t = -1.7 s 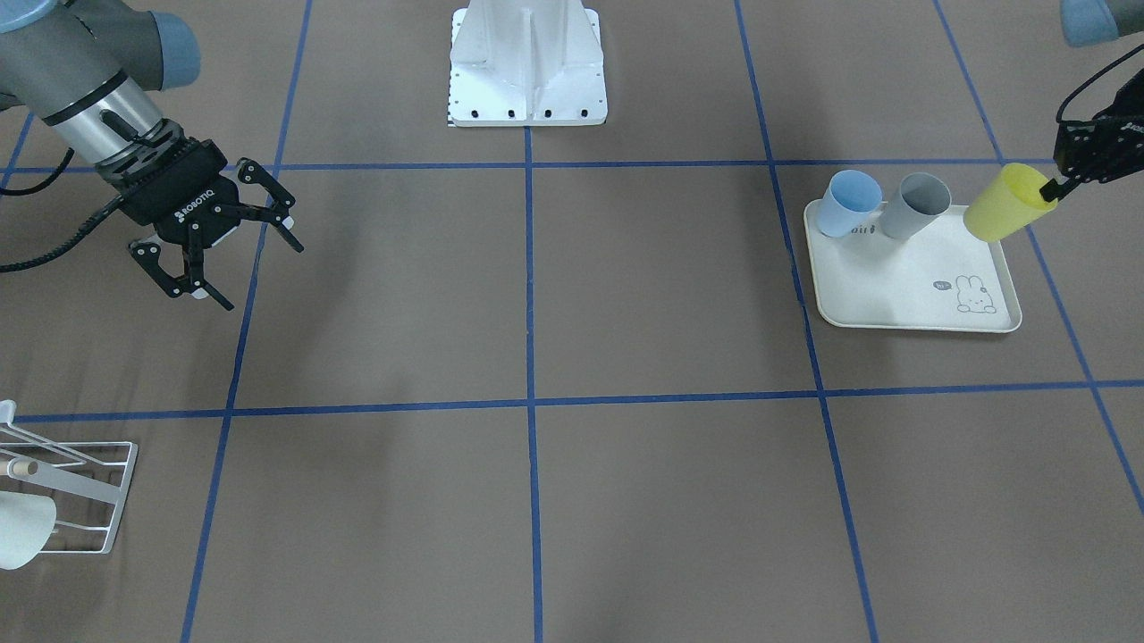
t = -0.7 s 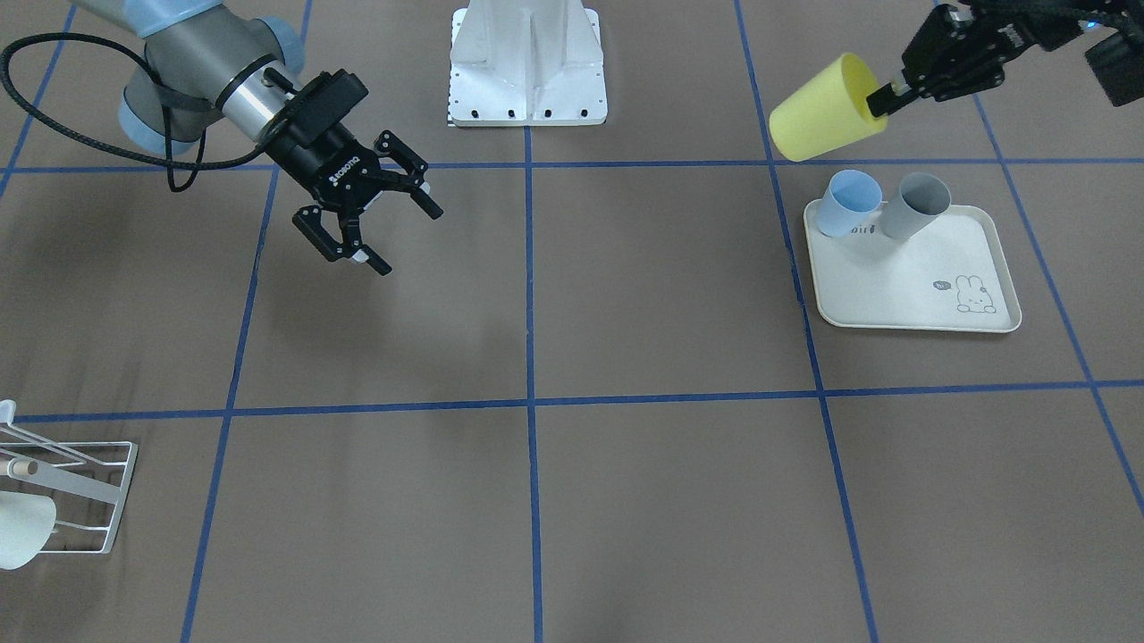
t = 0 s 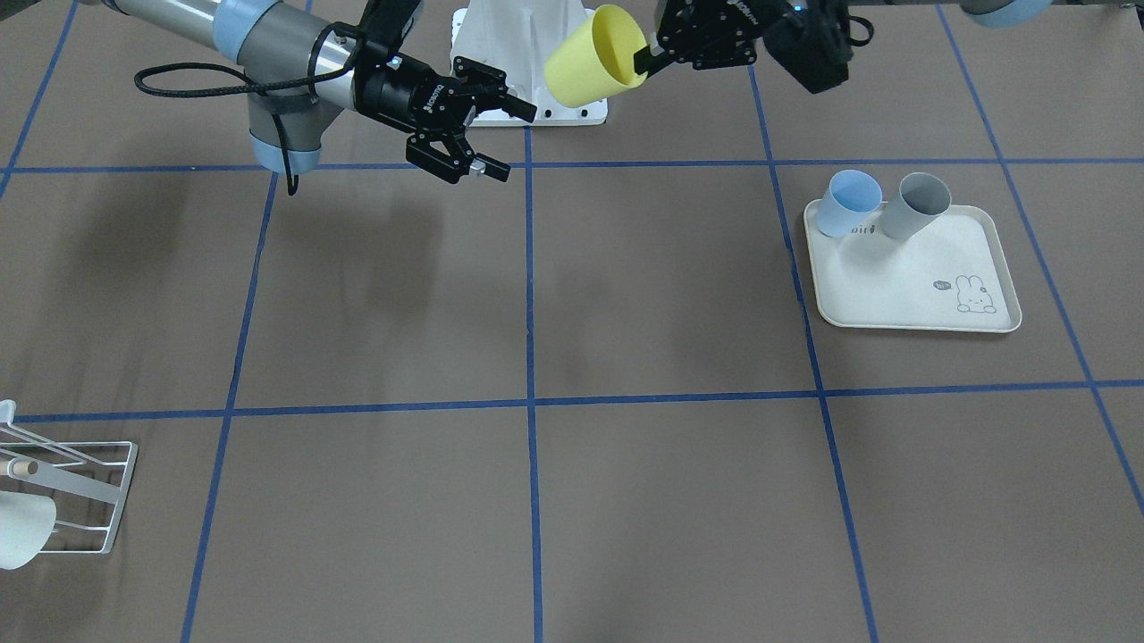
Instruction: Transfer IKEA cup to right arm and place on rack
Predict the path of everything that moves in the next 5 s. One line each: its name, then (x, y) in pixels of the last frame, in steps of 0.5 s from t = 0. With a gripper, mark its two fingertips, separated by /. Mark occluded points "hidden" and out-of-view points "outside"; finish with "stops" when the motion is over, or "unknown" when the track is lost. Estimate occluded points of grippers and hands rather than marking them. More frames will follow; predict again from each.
yellow cup: (595, 59) (568, 66) (553, 74) (547, 83) (542, 91) (541, 94) (532, 108) (503, 153) (399, 199) (233, 246) (126, 291)
robot's left gripper: (643, 70)/(642, 69) (599, 82)/(597, 81) (590, 96)/(588, 95) (587, 102)/(586, 101) (585, 104)/(584, 103) (585, 102)/(583, 101) (607, 108)/(572, 86) (665, 134)/(607, 100) (788, 202)/(732, 177) (910, 256)/(843, 238) (965, 257)/(894, 238)
robot's right gripper: (531, 121)/(507, 174) (540, 111)/(516, 164) (548, 98)/(526, 150) (548, 85)/(526, 137) (549, 86)/(525, 134) (547, 96)/(527, 133) (540, 108)/(519, 144) (513, 157)/(488, 191) (398, 214)/(362, 247) (213, 247)/(170, 281) outside

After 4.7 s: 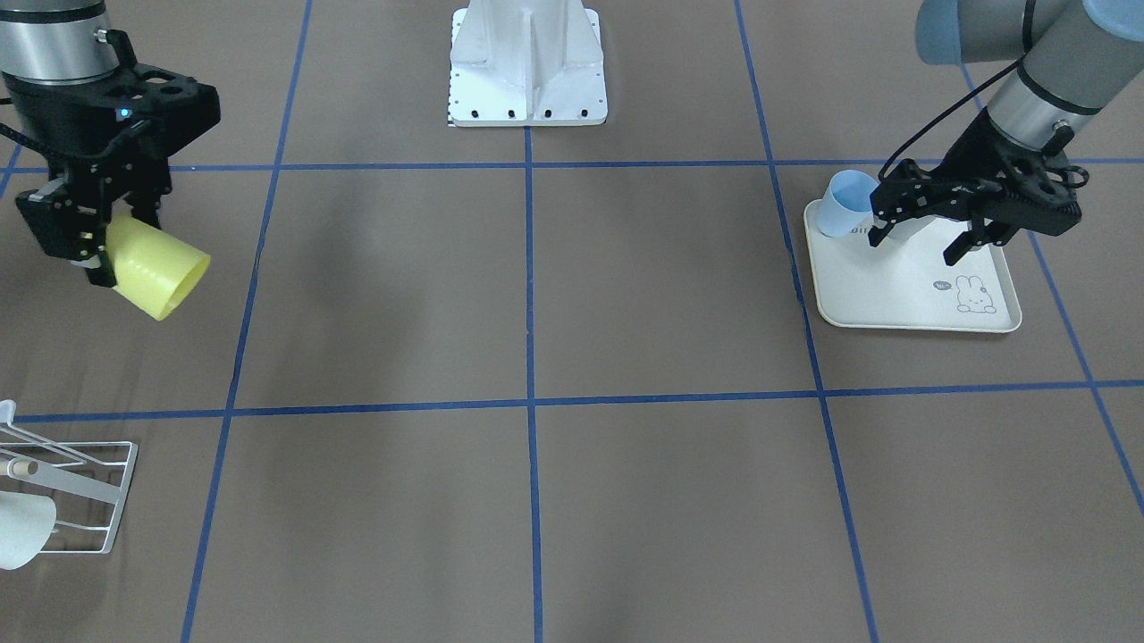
yellow cup: (155, 268) (101, 311) (47, 354) (0, 392) (0, 397) (13, 404) (32, 412) (48, 420) (44, 419) stops
robot's left gripper: (954, 259)/(883, 241) (967, 256)/(896, 237) (967, 255)/(896, 236) (966, 254)/(895, 236) (965, 254)/(894, 236) (964, 254)/(894, 236) (964, 253)/(893, 234) (970, 251)/(900, 233) (993, 246)/(923, 231) (1007, 228)/(940, 213) (999, 210)/(936, 196)
robot's right gripper: (114, 246)/(74, 283) outside outside outside outside outside outside (6, 361)/(3, 429) (174, 324)/(126, 382) (350, 281)/(286, 329) (403, 249)/(342, 298)

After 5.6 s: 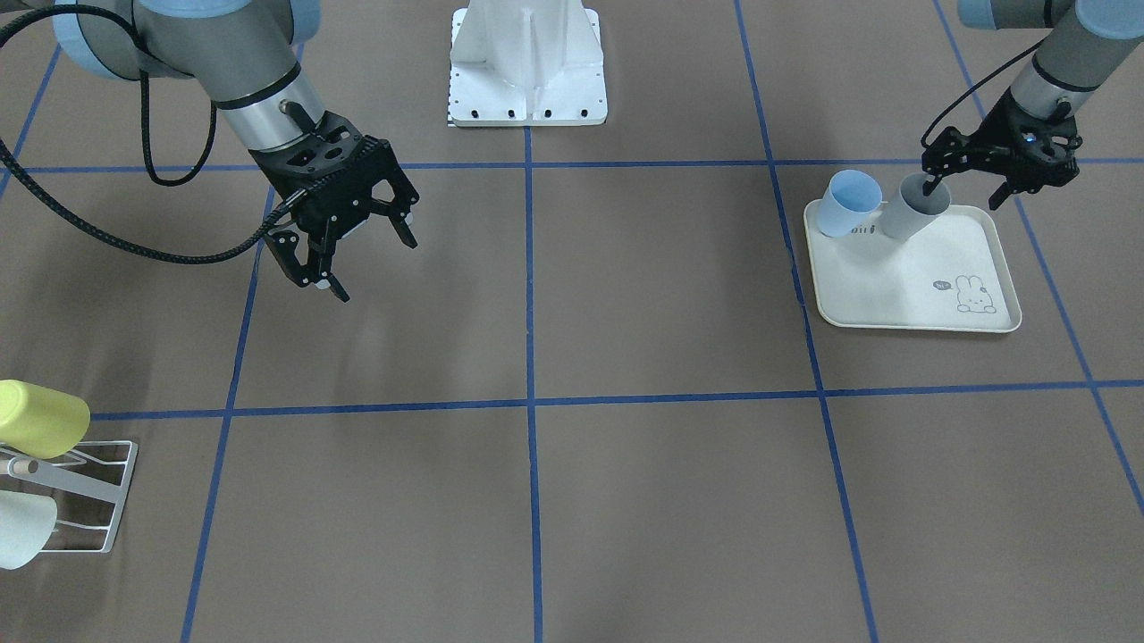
grey cup: (913, 205) (913, 205) (906, 205) (882, 199) (850, 191) (791, 175) (694, 148) (597, 121) (551, 115) (548, 125) (544, 136)
robot's left gripper: (989, 211)/(929, 198) (967, 217)/(936, 210) (942, 210)/(940, 210) (961, 202)/(959, 201) (938, 202)/(936, 202) (820, 162)/(819, 161) (673, 126)/(672, 126) (608, 115)/(606, 114) (588, 118)/(587, 117) (584, 130)/(583, 129) (584, 140)/(583, 139)
robot's right gripper: (405, 249)/(344, 297) (403, 249)/(342, 297) (403, 250)/(343, 298) (422, 251)/(363, 298) (473, 255)/(421, 301) (511, 226)/(470, 274) (532, 177)/(498, 226) (539, 157)/(507, 207) (543, 149)/(512, 199) (545, 144)/(516, 193) (547, 139)/(518, 188)

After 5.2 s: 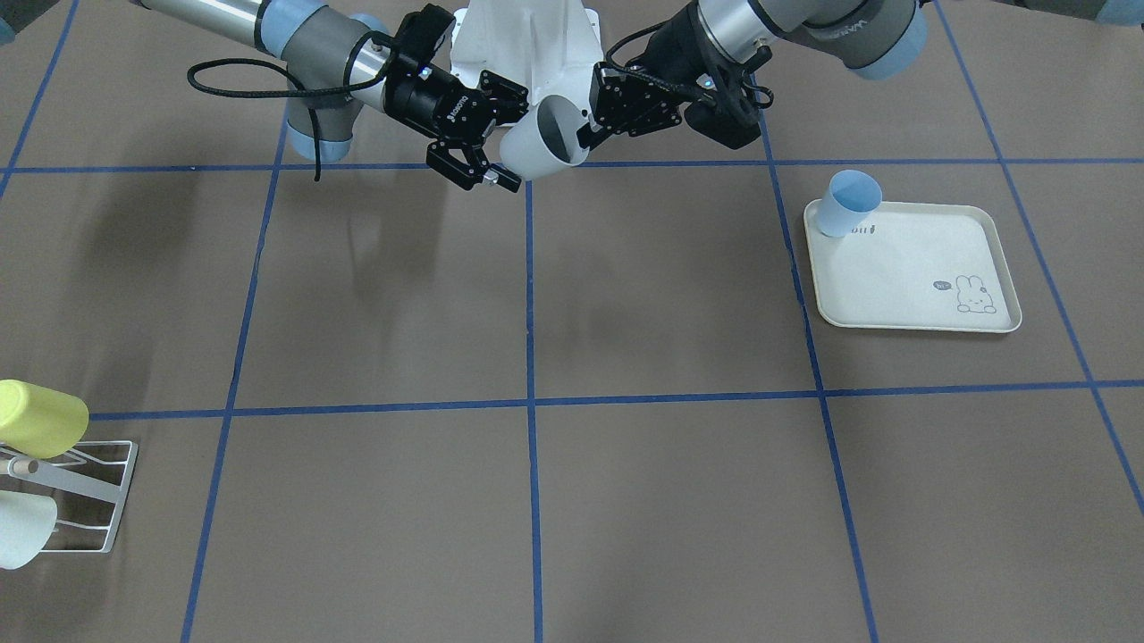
grey cup: (543, 139) (539, 146) (535, 152) (518, 162) (418, 203) (318, 243) hidden hidden hidden hidden hidden
robot's left gripper: (584, 143)/(583, 143) (581, 147)/(580, 146) (576, 144)/(571, 141) (624, 158)/(572, 134) (727, 217)/(669, 199) (886, 254)/(814, 241) (1013, 251)/(933, 233) stops
robot's right gripper: (547, 138)/(518, 187) (545, 140)/(514, 185) (547, 147)/(524, 181) (533, 169)/(508, 201) (454, 224)/(421, 251) (311, 246)/(270, 268) (94, 260)/(54, 291) outside outside outside outside

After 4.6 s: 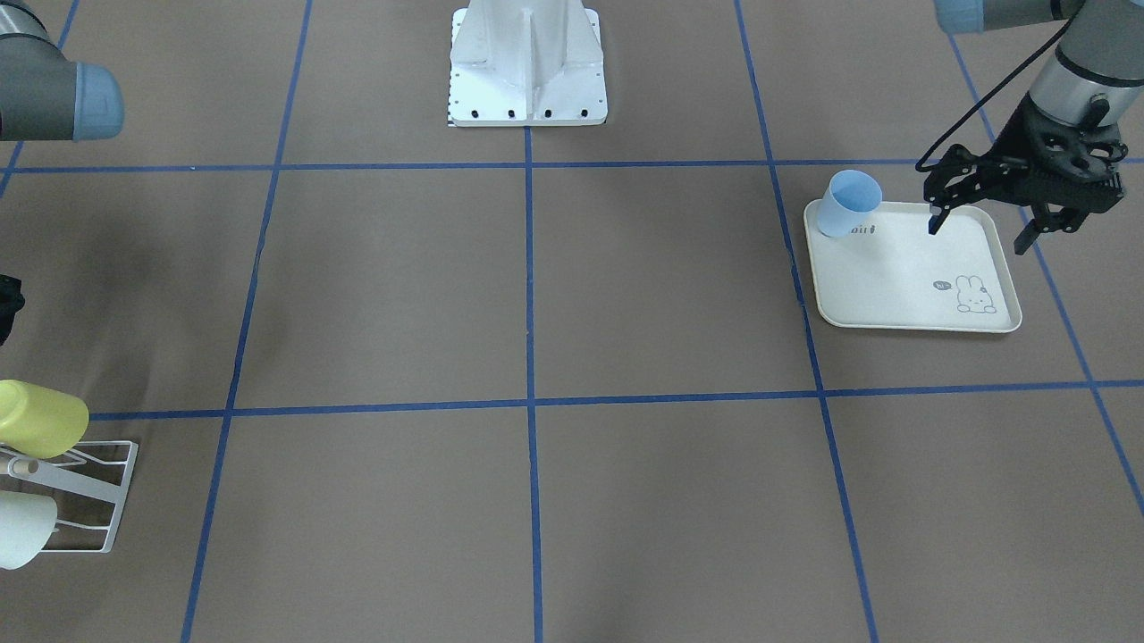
robot's left gripper: (1015, 249)/(936, 230) (1015, 249)/(935, 230) (1013, 249)/(933, 231) (1011, 249)/(932, 231) (1011, 249)/(932, 231) (1011, 249)/(932, 232) (1010, 249)/(931, 232) (1010, 248)/(931, 231) (997, 245)/(920, 234) (945, 226)/(879, 216) (909, 211)/(848, 202)
robot's right gripper: outside outside outside outside outside outside outside outside (152, 327)/(82, 380) (316, 287)/(248, 334) (345, 273)/(279, 321)

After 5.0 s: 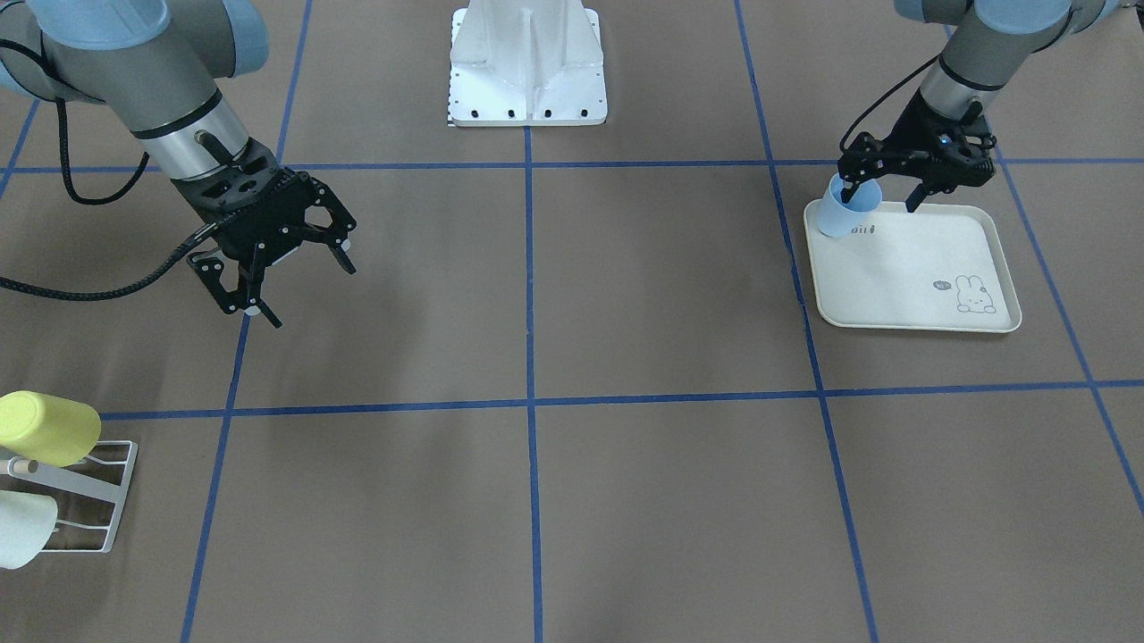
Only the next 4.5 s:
light blue cup: (847, 204) (847, 204) (847, 204) (848, 201) (848, 194) (838, 185) (749, 162) (660, 140) (590, 133) (531, 130)
robot's left gripper: (908, 210)/(848, 201) (916, 197)/(857, 188) (908, 193)/(855, 184) (884, 195)/(859, 191) (868, 192)/(867, 191) (878, 181)/(877, 180) (808, 164)/(807, 164) (705, 138)/(704, 137) (597, 125)/(596, 125) (560, 127)/(559, 127)
robot's right gripper: (345, 273)/(279, 321) (345, 274)/(279, 322) (345, 275)/(278, 322) (341, 276)/(275, 323) (342, 276)/(276, 323) (361, 268)/(300, 316) (392, 254)/(345, 308) (424, 208)/(394, 267) (467, 169)/(440, 224) (486, 152)/(460, 203)

